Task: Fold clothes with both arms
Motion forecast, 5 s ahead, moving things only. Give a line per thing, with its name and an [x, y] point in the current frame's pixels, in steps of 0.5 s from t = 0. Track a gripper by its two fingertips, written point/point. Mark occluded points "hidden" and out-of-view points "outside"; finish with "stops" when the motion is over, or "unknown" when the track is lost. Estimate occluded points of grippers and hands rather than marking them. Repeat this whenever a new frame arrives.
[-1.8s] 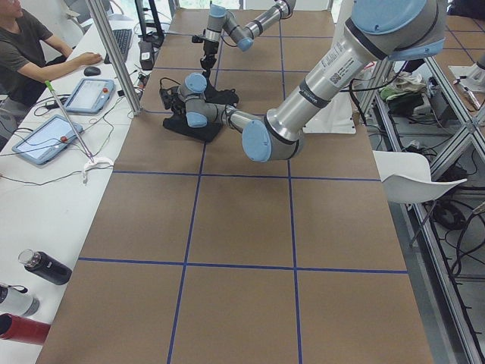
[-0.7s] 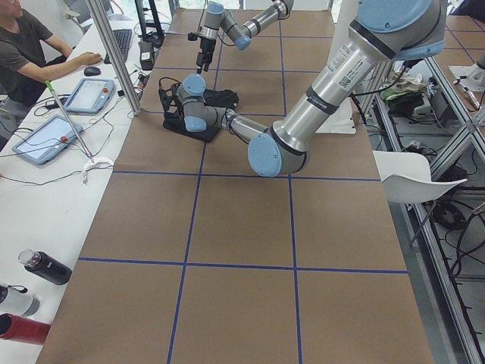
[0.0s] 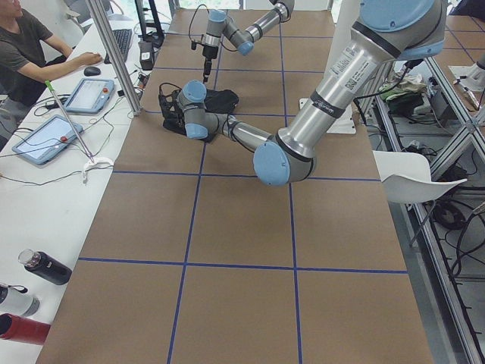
robot's left gripper: [179, 122]/[175, 103] [178, 125]/[174, 106] [177, 129]/[173, 110] [177, 132]/[173, 114] [176, 133]/[172, 114] [177, 132]/[172, 114] [177, 132]/[173, 114] stops
robot's right gripper: [208, 83]/[207, 78] [210, 89]/[207, 84] [210, 93]/[207, 89] [208, 97]/[205, 92] [208, 98]/[206, 94] [210, 100]/[209, 97] [211, 100]/[209, 97] [210, 98]/[210, 98] [202, 89]/[202, 89] [198, 84]/[198, 84] [197, 84]/[197, 83]

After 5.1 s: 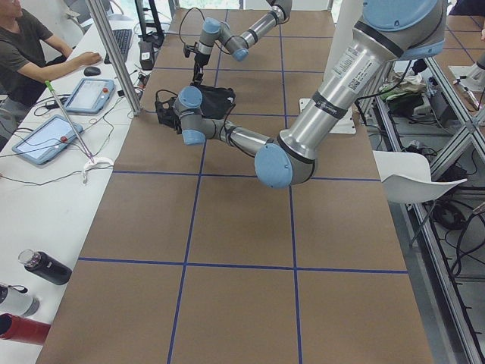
robot's left gripper: [177, 129]/[173, 110] [176, 127]/[173, 109] [164, 143]/[166, 123] [148, 171]/[154, 151] [152, 209]/[164, 189] [168, 229]/[179, 207] [178, 234]/[190, 213] [193, 251]/[204, 227] [202, 269]/[209, 242] [197, 268]/[206, 241] [196, 268]/[205, 241]
robot's right gripper: [197, 84]/[196, 82] [194, 76]/[194, 69] [193, 53]/[194, 45] [205, 28]/[205, 19] [223, 20]/[223, 11] [233, 21]/[233, 12] [238, 15]/[239, 7] [246, 8]/[247, 3] [254, 6]/[256, 2] [254, 4]/outside [245, 5]/outside

